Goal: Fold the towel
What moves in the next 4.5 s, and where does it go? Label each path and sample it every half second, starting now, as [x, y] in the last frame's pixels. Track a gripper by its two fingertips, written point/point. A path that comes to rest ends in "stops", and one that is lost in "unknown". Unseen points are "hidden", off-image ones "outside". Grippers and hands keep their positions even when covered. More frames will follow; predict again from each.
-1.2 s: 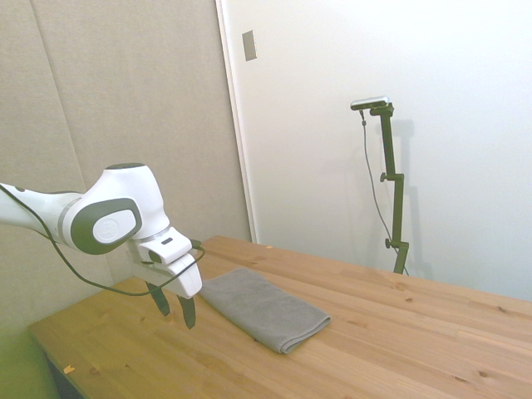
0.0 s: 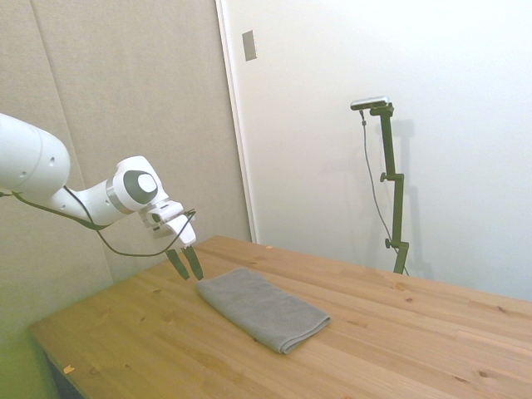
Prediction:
gray towel: [263, 309] [263, 309] [263, 309] [263, 309] [263, 309] [260, 308] [256, 306] [259, 300] [271, 300] [282, 308]
gripper: [200, 276]/[188, 276] [205, 273]/[195, 275] [212, 277]/[203, 280] [216, 279]/[207, 282] [216, 282]/[208, 284] [212, 284]/[207, 286] [201, 275]/[201, 275] [221, 258]/[221, 258] [255, 257]/[255, 257] [272, 279]/[272, 279]

